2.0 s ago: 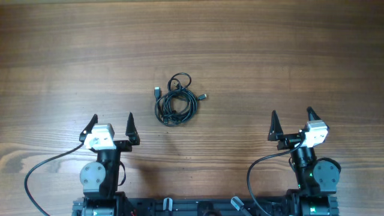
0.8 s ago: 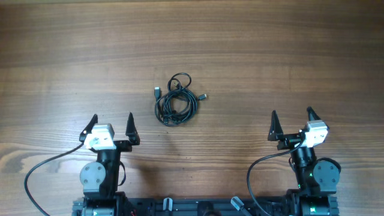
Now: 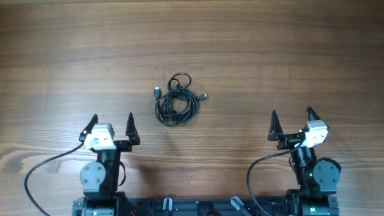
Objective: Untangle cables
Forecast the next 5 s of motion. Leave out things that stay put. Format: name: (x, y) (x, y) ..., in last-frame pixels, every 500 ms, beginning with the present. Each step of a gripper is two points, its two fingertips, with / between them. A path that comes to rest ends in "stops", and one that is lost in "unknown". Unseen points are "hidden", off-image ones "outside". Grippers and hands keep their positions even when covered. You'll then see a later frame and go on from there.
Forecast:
robot's left gripper: (97, 115)/(130, 114) (97, 115)/(130, 114) (97, 115)/(130, 114) (85, 105)/(120, 106) (65, 108)/(106, 111) (93, 104)/(127, 95) (118, 111)/(118, 111) (124, 123)/(126, 122) (126, 128)/(128, 127) (120, 129)/(133, 122) (109, 133)/(137, 116)

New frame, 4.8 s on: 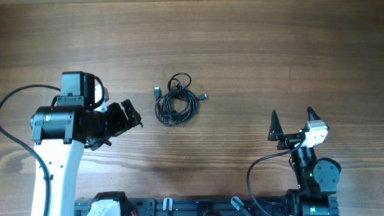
robot's left gripper: (111, 134)/(139, 117) (105, 133)/(134, 116) (109, 139)/(137, 122) (109, 138)/(136, 121) (109, 138)/(136, 121) (109, 138)/(136, 121) (109, 138)/(136, 121) (109, 138)/(136, 121) (109, 138)/(136, 121) (109, 127)/(136, 111) (121, 112)/(129, 107)

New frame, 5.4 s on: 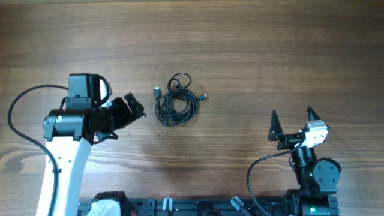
coiled black cable bundle: (177, 103) (177, 103) (177, 103) (175, 105) (171, 113) (171, 116) (172, 118) (173, 123) (174, 128) stops
robot's left gripper: (117, 125)/(142, 109) (150, 109)/(150, 109) (168, 105)/(169, 104) (167, 112)/(168, 112) (158, 116)/(171, 115) (166, 108)/(187, 102) (187, 119)/(188, 119) (185, 131)/(186, 131) (166, 104)/(170, 102) (172, 111)/(181, 108) (163, 114)/(189, 106)

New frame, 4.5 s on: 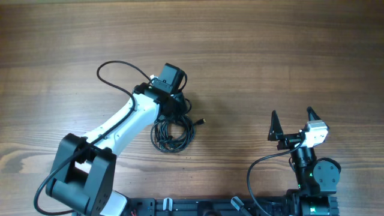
robot's left gripper: (172, 111)/(181, 108) (163, 114)/(189, 106) (174, 109)/(178, 107) (176, 111)/(179, 109) (177, 110)/(177, 110) (177, 100)/(178, 100) (177, 110)/(177, 110) (178, 111)/(178, 111) (178, 111)/(178, 111) (180, 103)/(180, 103) (179, 104)/(179, 104)

